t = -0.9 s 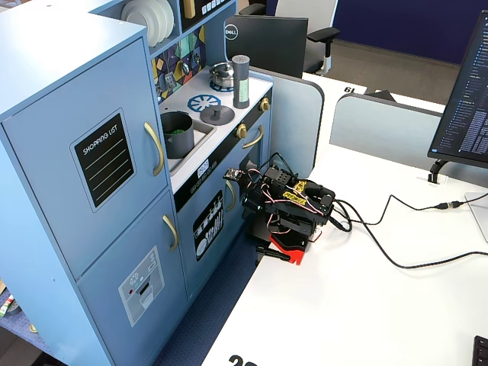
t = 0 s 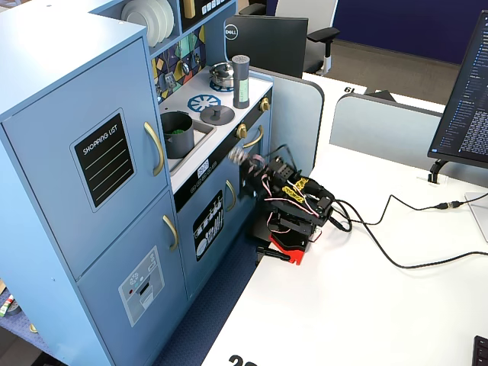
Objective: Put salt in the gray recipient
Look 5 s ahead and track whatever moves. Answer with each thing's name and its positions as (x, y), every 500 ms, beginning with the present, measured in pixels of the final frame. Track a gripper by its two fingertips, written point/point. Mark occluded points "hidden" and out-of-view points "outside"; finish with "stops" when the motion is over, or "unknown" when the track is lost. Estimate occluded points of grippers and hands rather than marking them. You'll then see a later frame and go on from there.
gray salt shaker with green label: (241, 82) (241, 82) (241, 82) (241, 82) (240, 80) (229, 71) (194, 73) (166, 89) (166, 100) stops
black robot gripper: (239, 197)/(242, 199) (236, 143)/(251, 144) (233, 97)/(257, 97) (226, 87)/(251, 86) (222, 77)/(246, 77) (219, 65)/(235, 71) (187, 60)/(195, 78) (163, 75)/(164, 99) (165, 89)/(162, 111) (158, 85)/(160, 109) (165, 88)/(162, 112)

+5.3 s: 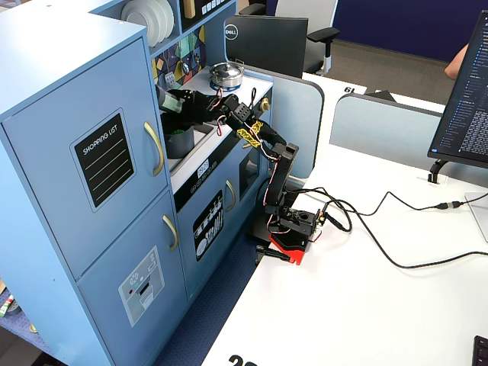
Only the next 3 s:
gray salt shaker with green label: (169, 101) (183, 71) (203, 73) (224, 76) (240, 78) stops
black robot gripper: (169, 91)/(164, 113) (177, 56)/(185, 77) (195, 62)/(207, 76) (214, 69)/(229, 75) (229, 79)/(247, 79) (233, 102)/(245, 102) (236, 125)/(243, 126)

